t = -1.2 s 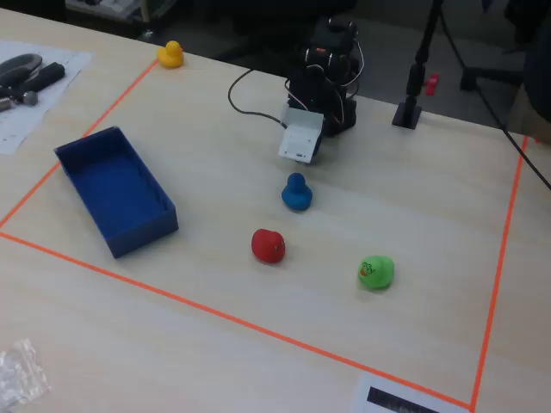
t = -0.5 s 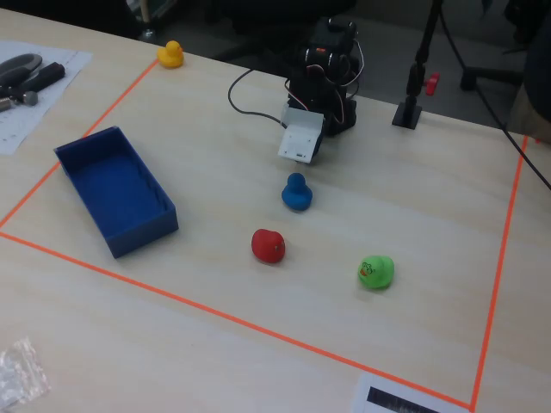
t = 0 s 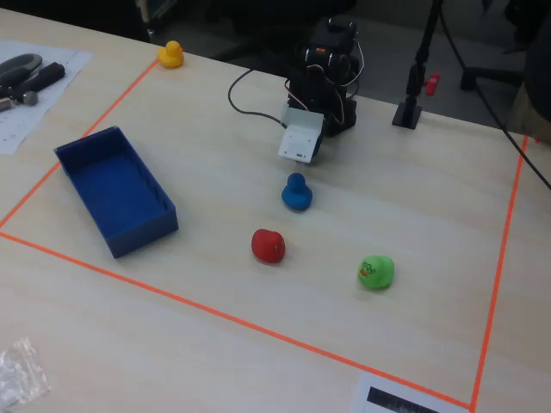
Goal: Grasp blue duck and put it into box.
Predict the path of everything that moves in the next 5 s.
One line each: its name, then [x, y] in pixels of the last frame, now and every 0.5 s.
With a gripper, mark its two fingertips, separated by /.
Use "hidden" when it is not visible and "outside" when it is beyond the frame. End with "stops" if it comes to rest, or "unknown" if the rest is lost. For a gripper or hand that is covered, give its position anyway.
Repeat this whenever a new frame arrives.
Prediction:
blue duck: [297, 193] [297, 193] [297, 193] [297, 193] [297, 193] [297, 193] [297, 193] [296, 193] [260, 186] [201, 173] [110, 156]
gripper: [300, 164]/[302, 164] [300, 164]/[302, 164] [300, 164]/[302, 164] [303, 155]/[303, 155] [288, 172]/[321, 179] [287, 192]/[329, 201] [275, 196]/[315, 207] [280, 202]/[307, 208] [278, 199]/[287, 200] [189, 185]/[195, 189] [103, 165]/[106, 169]

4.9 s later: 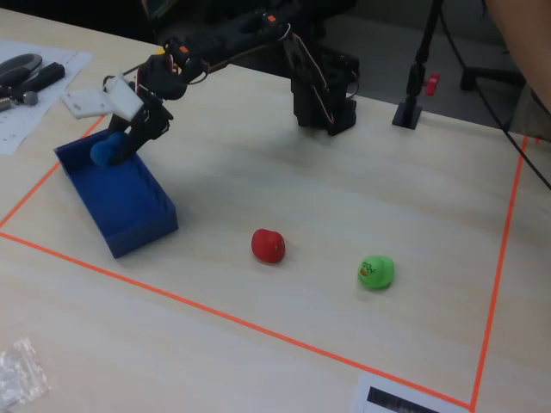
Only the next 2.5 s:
blue duck: [108, 150] [121, 179] [124, 204] [124, 209] stops
gripper: [101, 158]/[105, 162] [113, 188]/[117, 193] [107, 177]/[116, 193] [276, 145]/[276, 145] [300, 163]/[300, 163] [300, 164]/[300, 164]

